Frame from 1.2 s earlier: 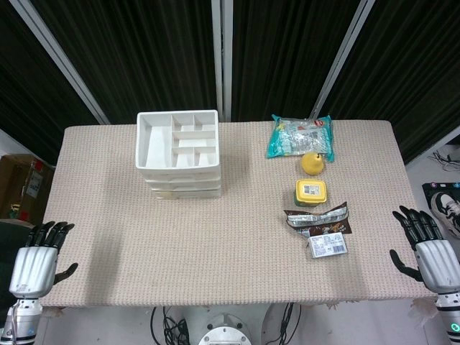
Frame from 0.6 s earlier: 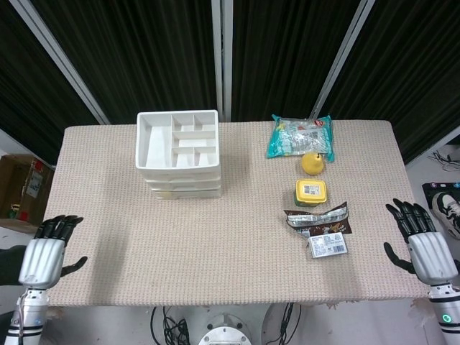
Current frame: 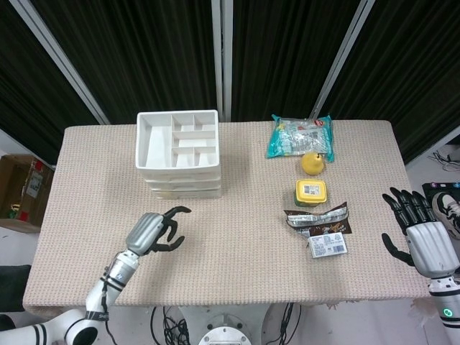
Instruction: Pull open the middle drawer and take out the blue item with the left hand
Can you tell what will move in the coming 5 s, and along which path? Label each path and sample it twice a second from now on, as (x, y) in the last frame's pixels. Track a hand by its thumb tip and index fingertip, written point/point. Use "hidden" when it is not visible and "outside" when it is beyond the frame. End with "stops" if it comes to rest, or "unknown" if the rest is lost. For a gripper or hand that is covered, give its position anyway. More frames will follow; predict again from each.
clear plastic middle drawer: (183, 171) (183, 171) (183, 171) (183, 171) (183, 171) (183, 174) (183, 179) (183, 180) (183, 181) (184, 187) (185, 198)
small blue block: hidden hidden hidden hidden hidden hidden (180, 186) (180, 188) (181, 189) (181, 196) (182, 209)
small green tube: hidden hidden hidden hidden hidden hidden (169, 187) (169, 188) (169, 188) (170, 190) (170, 203)
small white die: hidden hidden hidden hidden hidden hidden hidden hidden hidden (196, 189) (197, 202)
left robot hand: (183, 237)/(190, 211) (203, 224)/(206, 199) (195, 213)/(193, 189) (194, 208)/(192, 187) (196, 204)/(195, 187) (194, 206)/(195, 190) (191, 217)/(193, 198) (183, 222)/(185, 198) (174, 211)/(180, 189) (175, 216)/(182, 202) (176, 231)/(184, 217)

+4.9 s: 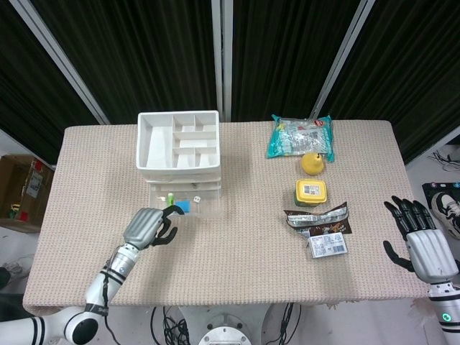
small blue block: (182, 206) (183, 212) (183, 213) (183, 213) (183, 213) (183, 213) (183, 213) (180, 214) (178, 213) (181, 216) (188, 246)
small green tube: (170, 201) (170, 205) (170, 209) (170, 213) hidden hidden hidden hidden hidden hidden (155, 208)
left robot hand: (176, 228)/(183, 213) (174, 236)/(183, 213) (181, 218)/(183, 202) (193, 195)/(185, 195) (200, 201)/(187, 201) (200, 206)/(187, 204) (198, 206)/(186, 205) (196, 207)/(183, 206) (194, 204)/(181, 206) (197, 206)/(184, 209) (205, 241)/(193, 241)

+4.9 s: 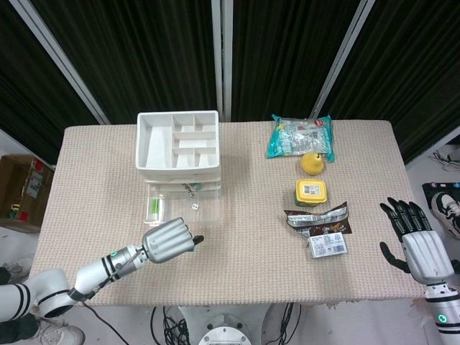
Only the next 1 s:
small blue block: (188, 246) hidden (195, 255)
left robot hand: (203, 238)/(191, 239) (214, 252)/(201, 250) (144, 232)/(157, 201)

